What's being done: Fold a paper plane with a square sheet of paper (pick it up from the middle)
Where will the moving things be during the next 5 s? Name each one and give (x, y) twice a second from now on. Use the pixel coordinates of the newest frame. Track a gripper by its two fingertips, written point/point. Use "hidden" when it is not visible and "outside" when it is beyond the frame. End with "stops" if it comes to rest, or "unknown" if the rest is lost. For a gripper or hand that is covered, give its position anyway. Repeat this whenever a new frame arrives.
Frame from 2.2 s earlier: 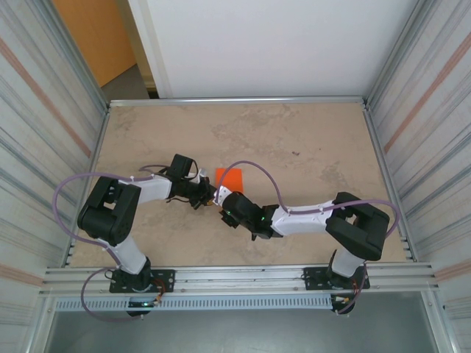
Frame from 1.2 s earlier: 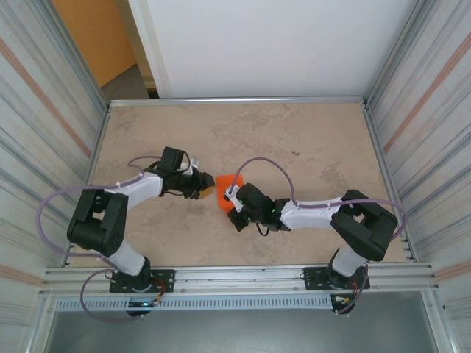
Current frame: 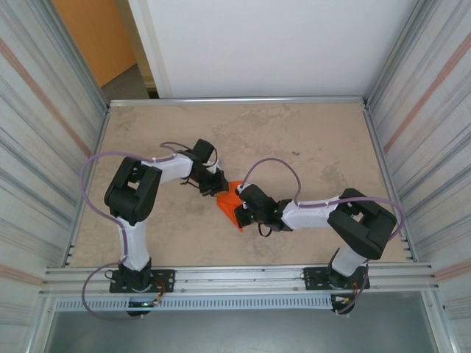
robot's left gripper: (227, 194)/(229, 193) (228, 194)/(229, 193) (228, 194)/(230, 193) (228, 194)/(230, 194) (228, 194)/(230, 194) (228, 194)/(230, 194) (228, 195)/(230, 194) (227, 192)/(230, 191) (217, 200)/(221, 198) (225, 208)/(226, 207) (225, 211)/(226, 210)

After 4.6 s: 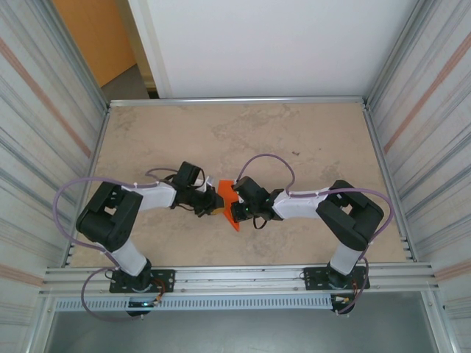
robot's left gripper: (225, 209)/(226, 208) (224, 211)/(225, 210) (224, 212)/(225, 211) (224, 212)/(225, 211) (223, 207)/(225, 206) (226, 189)/(229, 187) (226, 193)/(228, 192) (226, 193)/(228, 193) (226, 193)/(228, 193) (224, 186)/(228, 185) (228, 209)/(230, 208)

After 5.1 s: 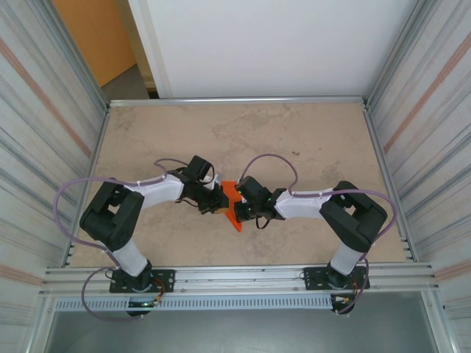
robot's left gripper: (229, 209)/(230, 209) (228, 212)/(229, 212) (226, 212)/(226, 212) (225, 212)/(226, 212) (225, 212)/(225, 212) (225, 212)/(226, 212) (225, 212)/(226, 212) (227, 208)/(228, 207) (221, 208)/(222, 207) (207, 198)/(209, 198) (218, 198)/(219, 197)
robot's right gripper: (237, 212)/(238, 212) (237, 212)/(238, 212) (237, 212)/(237, 212) (239, 202)/(248, 202) (233, 213)/(236, 213) (230, 218)/(232, 218) stops

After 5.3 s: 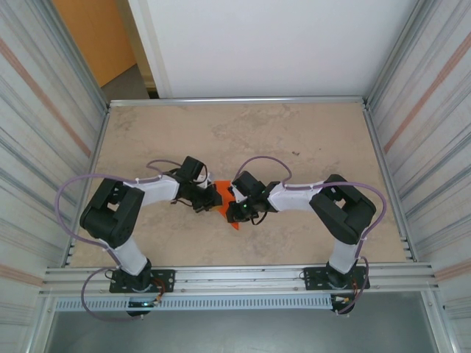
robot's left gripper: (222, 206)/(223, 205) (220, 208)/(221, 208) (220, 208)/(221, 208) (220, 208)/(221, 208) (220, 208)/(221, 208) (220, 208)/(221, 208) (219, 198)/(223, 196) (202, 203)/(207, 198) (206, 203)/(210, 198) (205, 203)/(211, 198) (207, 206)/(213, 201)
robot's right gripper: (228, 219)/(230, 219) (228, 217)/(230, 216) (230, 220)/(231, 219) (234, 225)/(236, 225) (225, 214)/(227, 213) (233, 226)/(234, 225) (242, 211)/(249, 211) (228, 205)/(234, 205) (222, 205)/(228, 205) (217, 207)/(221, 206) (225, 208)/(230, 207)

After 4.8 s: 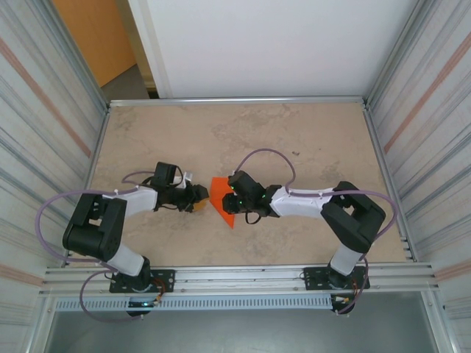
robot's left gripper: (206, 203)/(211, 198) (210, 205)/(215, 200) (210, 203)/(215, 199) (210, 202)/(215, 198) (215, 199)/(219, 196) (218, 199)/(218, 198) (224, 200)/(224, 199) (223, 196)/(223, 195) stops
robot's right gripper: (225, 204)/(229, 203) (224, 209)/(229, 208) (223, 209)/(227, 209) (224, 209)/(227, 209) (224, 209)/(228, 209) (233, 200)/(240, 201) (240, 203)/(248, 199) (233, 212)/(241, 207) (231, 210)/(239, 205) stops

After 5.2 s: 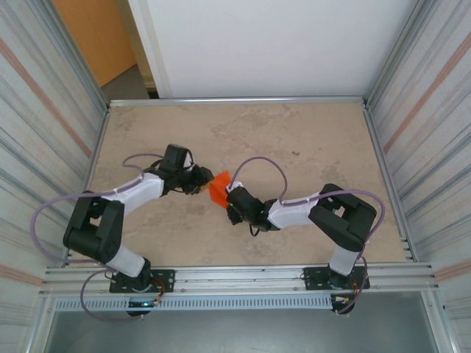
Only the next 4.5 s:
robot's left gripper: (210, 184)/(215, 180) (210, 193)/(215, 187) (213, 192)/(220, 187) (216, 200)/(223, 195) (219, 199)/(227, 195) stops
robot's right gripper: (231, 207)/(233, 206) (231, 208)/(232, 207) (233, 206)/(234, 206) (233, 207)/(235, 207) (233, 208)/(235, 208) (231, 207)/(235, 207) (237, 202)/(243, 202) (231, 204)/(236, 204) stops

